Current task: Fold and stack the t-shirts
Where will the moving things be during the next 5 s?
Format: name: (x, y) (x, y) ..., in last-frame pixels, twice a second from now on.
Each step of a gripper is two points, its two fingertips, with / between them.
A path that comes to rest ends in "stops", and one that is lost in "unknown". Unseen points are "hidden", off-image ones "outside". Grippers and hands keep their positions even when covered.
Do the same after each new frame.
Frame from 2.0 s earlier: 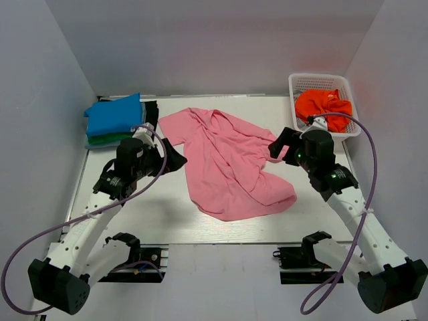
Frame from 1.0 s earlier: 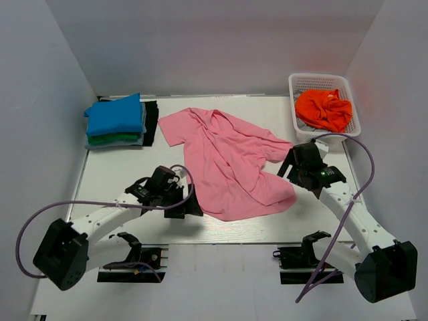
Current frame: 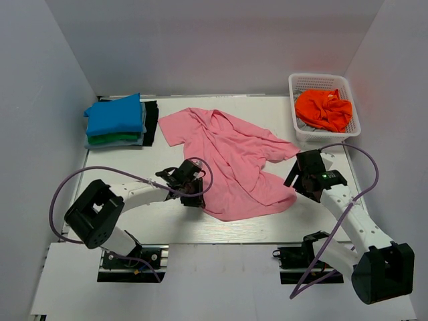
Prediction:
pink t-shirt: (227, 164) (227, 164) (224, 168) (223, 158) (225, 136) (231, 147) (236, 176) (229, 200) (229, 199) (229, 198) (224, 183)
robot's left gripper: (199, 205)/(204, 205) (197, 206)/(197, 206) (190, 211)/(190, 211) (188, 192)/(188, 192) (171, 104)/(171, 104) (115, 83)/(115, 83) (172, 79)/(172, 79) (166, 129)/(186, 126) (170, 150)/(191, 145) (174, 203)/(192, 196) (168, 174)/(185, 164)
robot's right gripper: (290, 185)/(310, 195) (286, 197)/(303, 205) (282, 198)/(292, 203) (284, 184)/(284, 184) (326, 107)/(326, 107) outside (334, 56)/(334, 56) (270, 113)/(282, 116) (268, 127)/(288, 132) (255, 168)/(273, 172) (255, 168)/(273, 173)

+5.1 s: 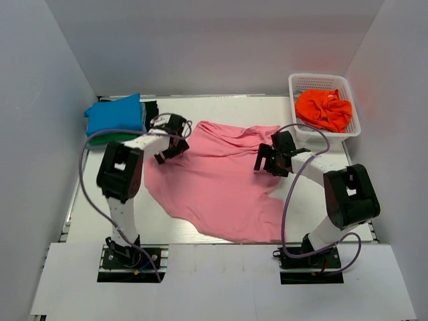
pink t-shirt: (222, 179) (225, 178) (230, 183) (230, 183) (223, 185) (217, 187) stops
robot's left gripper: (163, 162)/(180, 152) (178, 135)/(196, 130) (189, 146)/(208, 142) (186, 187)/(204, 181) (171, 180)/(189, 171) (159, 167)/(179, 160) (171, 157)/(189, 152) (170, 155)/(189, 151) (164, 154)/(183, 150) stops
robot's right gripper: (255, 169)/(273, 173) (244, 197)/(261, 200) (241, 187)/(260, 188) (244, 180)/(264, 182) (237, 198)/(254, 200) (240, 189)/(260, 190) (257, 163)/(278, 165) (268, 166)/(288, 170) (304, 166)/(323, 176) (266, 159)/(286, 162) (251, 170)/(271, 170)

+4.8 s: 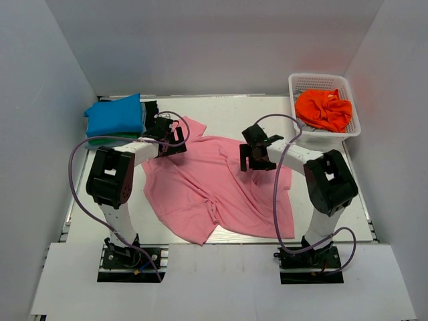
pink t-shirt: (215, 185) (216, 185) (212, 184) (212, 184) (213, 182) (213, 181) (213, 176) (213, 176) (214, 176) (217, 179) (217, 179)
robot's left gripper: (164, 154)/(182, 150) (162, 154)/(180, 150) (158, 155)/(177, 150) (158, 155)/(177, 150) (158, 155)/(177, 150) (158, 155)/(177, 150) (158, 155)/(177, 150) (159, 155)/(178, 151) (159, 156)/(178, 152) (162, 163)/(181, 160) (164, 158)/(183, 155)
robot's right gripper: (247, 170)/(266, 169) (270, 172)/(290, 174) (293, 175)/(313, 182) (268, 149)/(278, 152) (264, 152)/(266, 152) (276, 134)/(276, 134) (272, 130)/(284, 131) (271, 170)/(279, 172) (276, 168)/(276, 168) (288, 162)/(291, 163) (283, 170)/(303, 176)

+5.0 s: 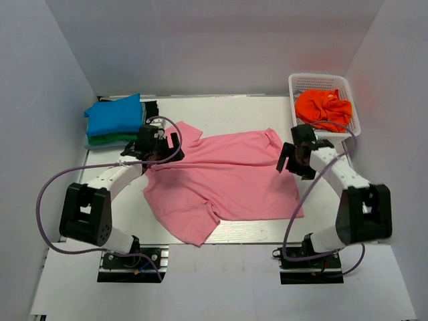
pink t-shirt: (217, 179) (217, 179) (221, 181) (221, 181) (221, 181) (220, 179) (220, 175) (218, 166) stops
robot's left gripper: (165, 158)/(183, 155) (165, 193)/(183, 186) (153, 202)/(172, 192) (166, 143)/(185, 135) (176, 130)/(193, 126) (170, 132)/(187, 128) (170, 121)/(188, 117) (174, 109)/(191, 107) (168, 100)/(188, 97) (172, 190)/(191, 185) (169, 231)/(188, 223)
robot's right gripper: (281, 171)/(301, 177) (267, 184)/(285, 192) (282, 186)/(300, 197) (266, 133)/(284, 140) (258, 129)/(275, 136) (265, 125)/(281, 131) (264, 121)/(281, 126) (261, 114)/(277, 119) (255, 115)/(274, 117) (273, 159)/(292, 167) (279, 167)/(296, 178)

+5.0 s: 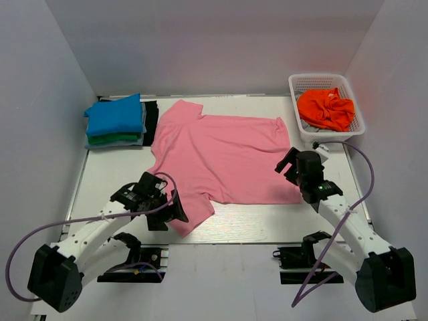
pink t-shirt: (217, 163) (217, 163) (217, 163) (216, 163) (214, 169) (215, 166) (217, 159) (216, 154) (216, 148) stops
robot's left gripper: (169, 229)/(188, 221) (176, 236)/(189, 231) (186, 231)/(186, 231) (178, 235)/(178, 235) (171, 242)/(171, 242) (186, 213)/(186, 213) (193, 178)/(193, 178) (176, 159)/(176, 159) (167, 152)/(167, 152) (163, 145)/(177, 136) (160, 143)/(178, 135)
robot's right gripper: (279, 164)/(296, 175) (284, 176)/(301, 188) (293, 192)/(309, 204) (294, 196)/(302, 202) (299, 204)/(299, 204) (290, 195)/(290, 195) (288, 168)/(288, 168) (292, 158)/(292, 158) (294, 152)/(294, 152) (293, 145)/(293, 145) (277, 138)/(296, 145)

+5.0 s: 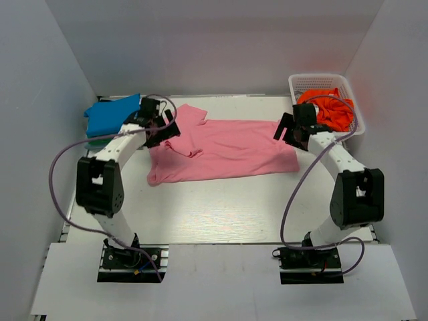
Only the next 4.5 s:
pink t-shirt: (216, 146) (216, 146) (215, 171) stops
robot's left gripper: (160, 143)/(178, 135) (164, 172)/(181, 162) (153, 204)/(170, 191) (168, 184)/(184, 174) (186, 182)/(203, 176) (187, 184)/(202, 179) (192, 162)/(192, 162) (180, 150)/(199, 155) (171, 167)/(191, 167) (168, 172)/(187, 172)
robot's right gripper: (277, 138)/(296, 145) (268, 159)/(286, 165) (273, 180)/(292, 187) (268, 158)/(286, 164) (274, 160)/(293, 166) (277, 160)/(296, 167) (277, 162)/(297, 169) (277, 162)/(296, 169) (270, 167)/(288, 173) (269, 170)/(287, 176)

